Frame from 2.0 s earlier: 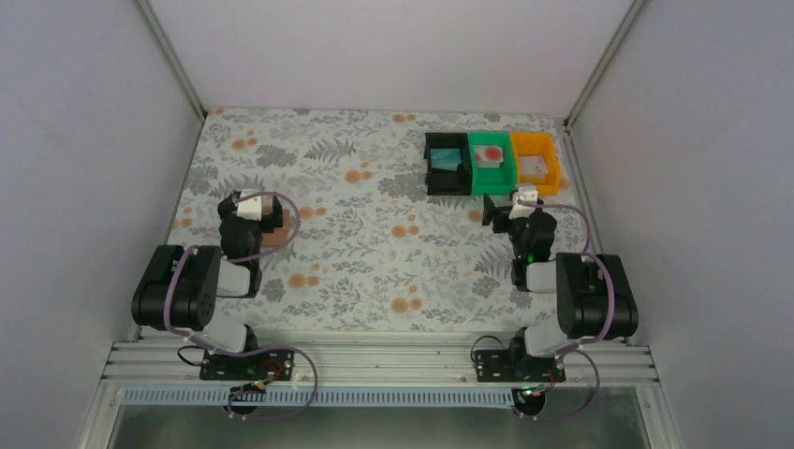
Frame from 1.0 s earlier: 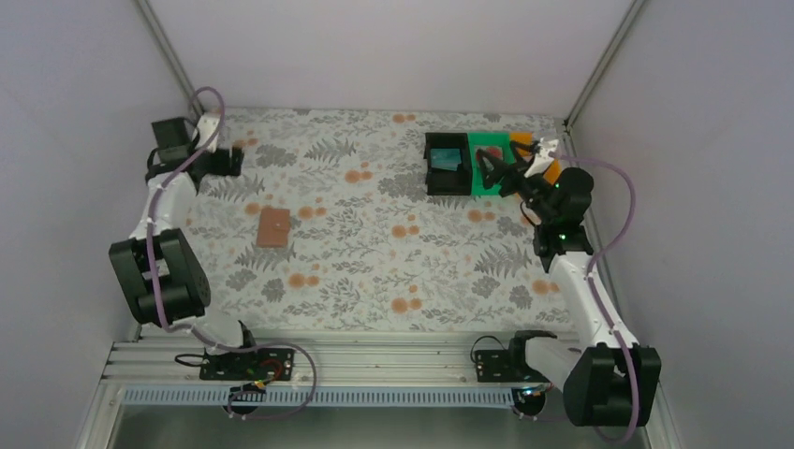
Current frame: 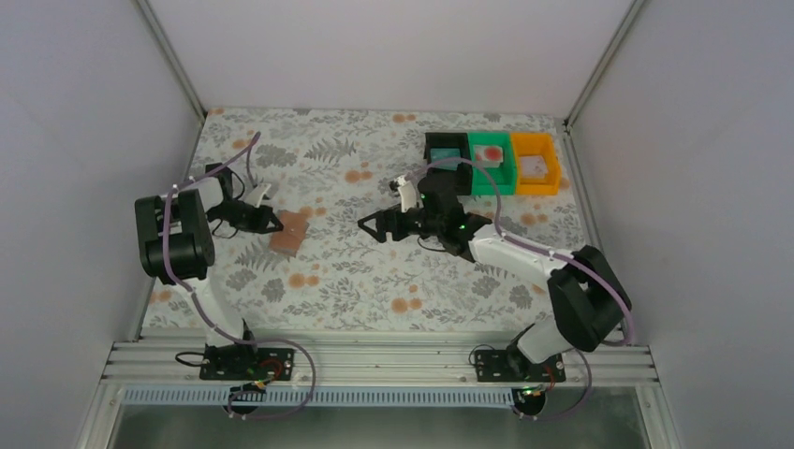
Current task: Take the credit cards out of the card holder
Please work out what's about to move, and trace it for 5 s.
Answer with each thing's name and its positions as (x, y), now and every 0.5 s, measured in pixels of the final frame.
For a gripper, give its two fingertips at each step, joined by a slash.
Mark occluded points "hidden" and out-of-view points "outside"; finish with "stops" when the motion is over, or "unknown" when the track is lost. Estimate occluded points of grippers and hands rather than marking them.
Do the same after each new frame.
brown card holder: (289, 232) (306, 202) (329, 186) (332, 196) (338, 204) (329, 174) (327, 169) (325, 166) (326, 171) (338, 186) (342, 194)
robot's left gripper: (283, 227)/(283, 227) (298, 187)/(299, 187) (320, 178)/(321, 179) (321, 183)/(323, 191) (331, 204)/(331, 207) (322, 177)/(324, 179) (322, 172)/(324, 174) (318, 169)/(321, 171) (317, 169)/(319, 171) (328, 181)/(330, 183) (332, 201)/(333, 204)
robot's right gripper: (357, 224)/(378, 215) (346, 216)/(364, 204) (338, 189)/(350, 172) (343, 188)/(344, 186) (347, 198)/(347, 194) (354, 163)/(369, 155) (322, 168)/(334, 164) (320, 163)/(332, 160) (331, 166)/(332, 166) (373, 189)/(394, 176) (364, 185)/(370, 165)

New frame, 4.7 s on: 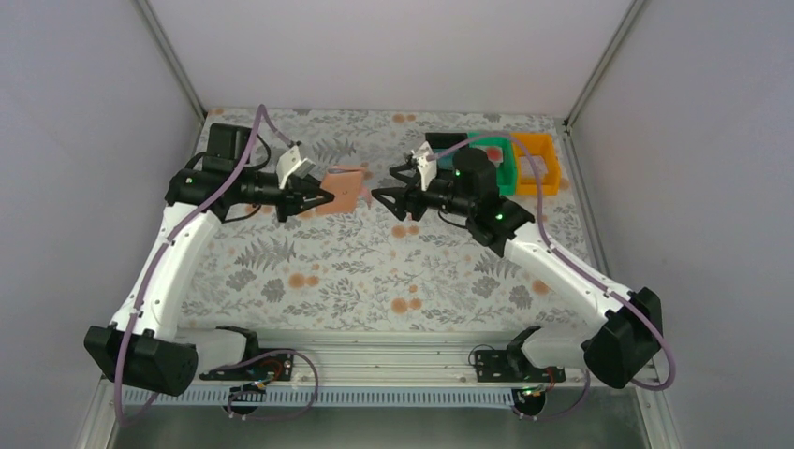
brown card holder: (342, 191) (341, 196) (341, 201) (340, 201) (342, 192) (343, 183) (342, 179) (338, 182) (335, 181) (327, 184) (328, 180)
robot's left gripper: (332, 192)/(333, 196) (332, 203)/(332, 206) (333, 207)/(333, 211) (332, 205)/(332, 210) (304, 157)/(329, 188) (331, 166)/(353, 196) (308, 153)/(333, 178) (305, 159)/(323, 185) (312, 157)/(334, 187) (315, 152)/(337, 184) (305, 154)/(323, 175)
robot's right gripper: (372, 192)/(388, 171) (360, 192)/(365, 170) (361, 207)/(362, 187) (353, 207)/(353, 204) (370, 167)/(372, 166) (352, 181)/(354, 180) (350, 184)/(352, 183) (355, 188)/(357, 187) (350, 186)/(351, 185) (333, 186)/(334, 185) (341, 183)/(342, 182)

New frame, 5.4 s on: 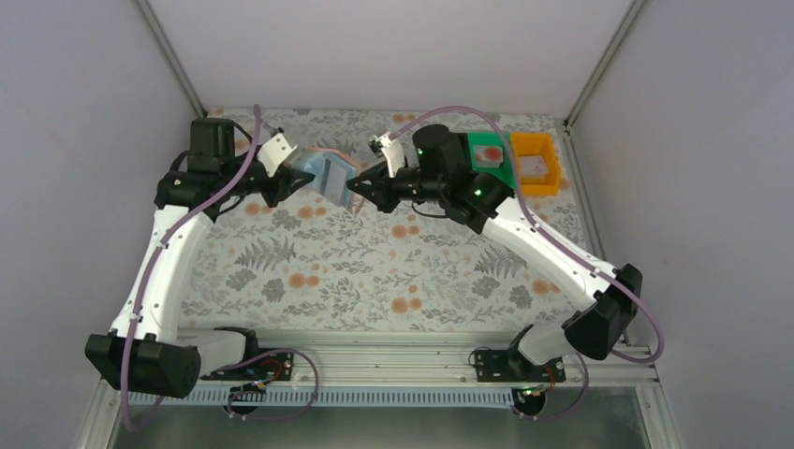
brown card holder: (330, 177) (331, 180) (333, 188) (339, 187) (356, 165) (347, 176) (337, 187) (327, 171) (319, 177) stops
robot's left gripper: (308, 167)/(313, 176) (314, 180)/(315, 182) (319, 190)/(320, 191) (303, 163)/(318, 186) (304, 157)/(328, 190) (317, 158)/(333, 189) (324, 181)/(325, 182) (311, 168)/(312, 169) stops
robot's right gripper: (347, 184)/(348, 183) (349, 215)/(362, 183) (346, 201)/(351, 186) (354, 197)/(356, 194) (368, 172)/(371, 171) (359, 190)/(361, 188) (375, 196)/(385, 178) (361, 207)/(365, 184) (348, 191)/(355, 176) (334, 194)/(347, 167) (337, 192)/(343, 179)

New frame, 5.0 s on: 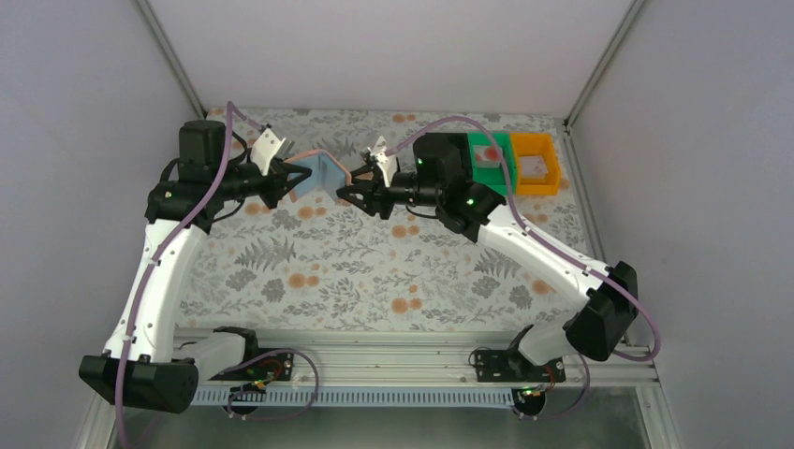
brown card holder: (318, 175) (322, 176) (325, 177) (319, 177) (323, 175) (324, 175) (321, 173) (318, 170) (326, 177) (336, 195) (339, 197)
pale pink credit card: hidden hidden hidden hidden hidden hidden hidden hidden (305, 169) (315, 191) (319, 195)
robot's left gripper: (310, 169)/(310, 170) (311, 172)/(312, 173) (311, 172)/(312, 173) (311, 172)/(312, 173) (312, 171)/(313, 172) (316, 174)/(317, 175) (318, 173)/(325, 185) (305, 161)/(328, 184) (308, 168)/(316, 177) (319, 190)/(321, 198) (318, 193)/(319, 194)
robot's right gripper: (336, 193)/(343, 179) (343, 191)/(348, 181) (350, 190)/(357, 177) (338, 200)/(350, 176) (339, 187)/(347, 176) (335, 186)/(343, 173) (332, 182)/(334, 179) (323, 175)/(326, 173) (340, 184)/(343, 181) (355, 199)/(357, 196) (378, 190)/(386, 178)

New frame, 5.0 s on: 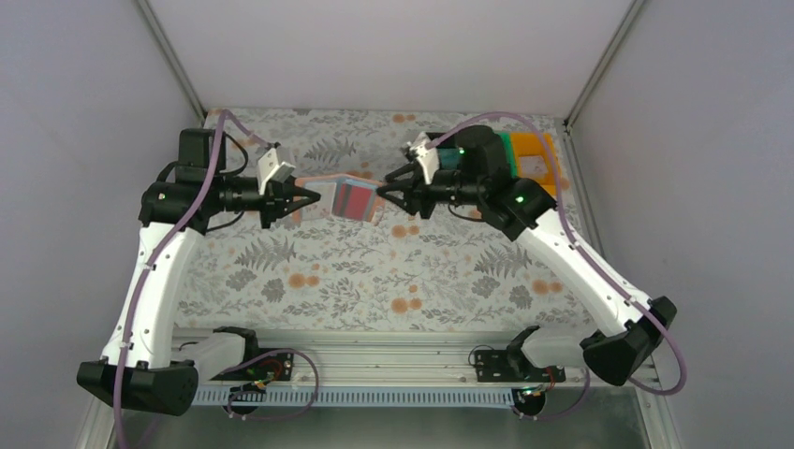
brown card holder: (339, 197) (316, 176) (333, 198) (335, 200) (338, 198) (344, 192) (338, 185) (333, 177) (325, 172) (329, 191) (333, 211)
pale pink credit card: (319, 195) (304, 180) (320, 203) (319, 210) (326, 205) (346, 197) (372, 181) (398, 166) (441, 150) (458, 148) (459, 153)
robot's left gripper: (319, 193)/(319, 194) (306, 174)/(307, 175) (320, 199)/(321, 201) (320, 205)/(320, 207) (321, 200)/(321, 205) (321, 201)/(321, 202) (319, 200)/(319, 201) (315, 191)/(315, 192) (301, 177)/(302, 178) (311, 192)/(312, 193) (321, 215)/(322, 215)
robot's right gripper: (377, 191)/(384, 179) (341, 208)/(345, 197) (334, 213)/(335, 203) (336, 214)/(337, 208) (338, 214)/(338, 214) (353, 209)/(353, 208) (360, 206)/(360, 205) (385, 190)/(385, 189) (456, 153)/(457, 153) (464, 153)/(464, 153) (466, 160)/(466, 160)

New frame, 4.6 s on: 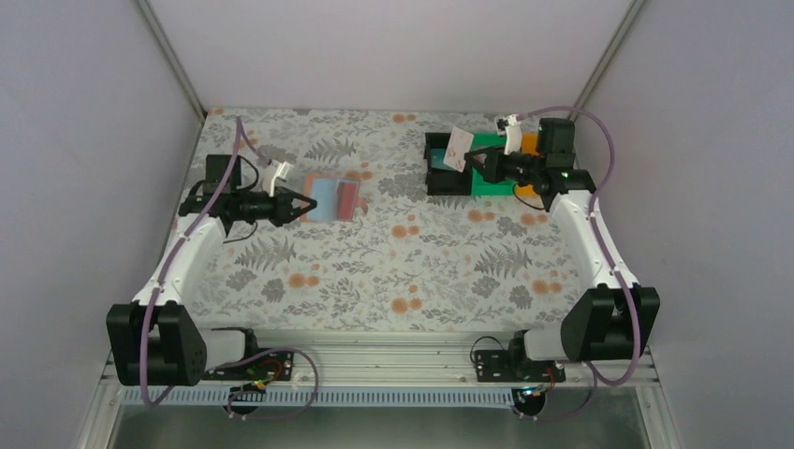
brown card holder: (331, 198) (334, 216) (330, 221) (327, 227) stops
pale pink credit card: (459, 149) (459, 155) (447, 156) (435, 157) (387, 187) (338, 220) (338, 231) (317, 176) (300, 123) (309, 131) hidden
robot's left gripper: (315, 202)/(316, 202) (323, 218)/(323, 217) (313, 227)/(314, 227) (289, 229)/(302, 222) (249, 172)/(275, 170) (314, 177)/(321, 214) (328, 219)/(328, 221) (321, 181)/(321, 181) (291, 124)/(291, 124) (295, 133)/(295, 133) (291, 148)/(297, 136)
robot's right gripper: (465, 155)/(465, 155) (465, 161)/(466, 161) (457, 162)/(458, 162) (443, 163)/(444, 163) (406, 171)/(406, 171) (347, 224)/(347, 223) (343, 233)/(343, 232) (354, 201)/(367, 174) (304, 160)/(322, 121) (302, 144)/(307, 126) (316, 130)/(316, 129)

